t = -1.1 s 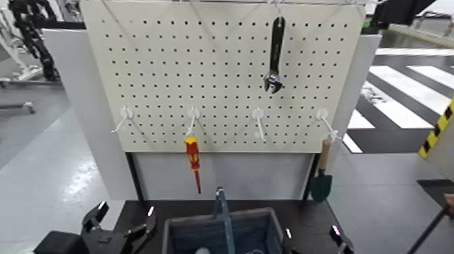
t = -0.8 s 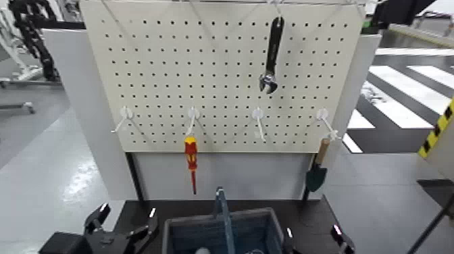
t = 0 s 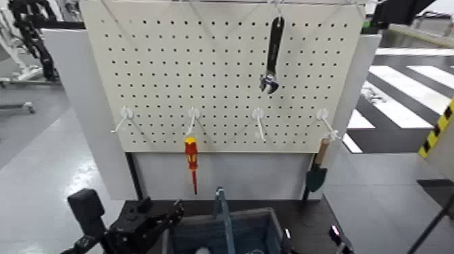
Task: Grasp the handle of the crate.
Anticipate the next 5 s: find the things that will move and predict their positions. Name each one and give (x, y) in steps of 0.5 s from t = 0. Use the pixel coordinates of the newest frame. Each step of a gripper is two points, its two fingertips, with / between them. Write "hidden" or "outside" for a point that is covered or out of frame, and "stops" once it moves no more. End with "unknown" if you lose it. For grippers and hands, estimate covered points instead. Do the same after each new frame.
blue-gray wooden crate with handle: (223, 238) (223, 238) (223, 238) (223, 238) (223, 238) (223, 238) (223, 237) (223, 236) (225, 239) (228, 244) (232, 249)
robot's left gripper: (150, 204)/(181, 206) (186, 220)/(200, 211) (207, 230)/(211, 212) (217, 228)/(215, 206) (222, 225)/(220, 203) (231, 225)/(228, 203) (239, 218)/(239, 209) (240, 215)/(240, 214) (242, 222)/(242, 221) (248, 229)/(248, 228) (253, 238)/(252, 237)

